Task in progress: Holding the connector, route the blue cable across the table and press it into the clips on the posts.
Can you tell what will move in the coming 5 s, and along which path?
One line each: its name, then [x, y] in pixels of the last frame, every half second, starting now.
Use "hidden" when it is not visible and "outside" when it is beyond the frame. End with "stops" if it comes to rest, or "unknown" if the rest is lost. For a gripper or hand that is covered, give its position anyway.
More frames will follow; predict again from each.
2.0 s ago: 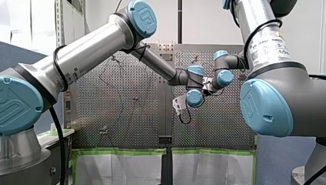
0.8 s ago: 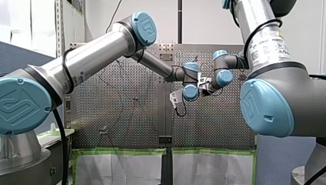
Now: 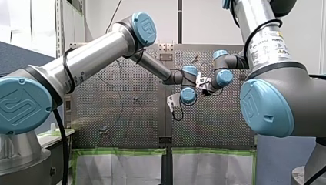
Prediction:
thin blue cable with connector: [148, 88] [148, 87] [149, 85] [150, 84] stops
robot's left gripper: [189, 98] [191, 95] [191, 81] [194, 76] [194, 67] [191, 63] [192, 62] [190, 64] [193, 67] [193, 72] [196, 61]
robot's right gripper: [204, 93] [205, 85] [207, 75] [207, 64] [206, 58] [205, 55] [206, 56] [208, 57] stops

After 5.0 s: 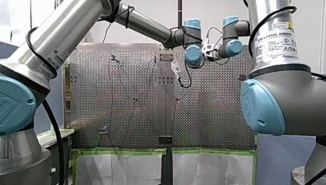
robot's left gripper: [196, 61] [198, 50] [189, 41] [182, 32] [175, 26] [173, 35] [170, 48] [165, 57] [159, 66] [151, 80] [140, 89]

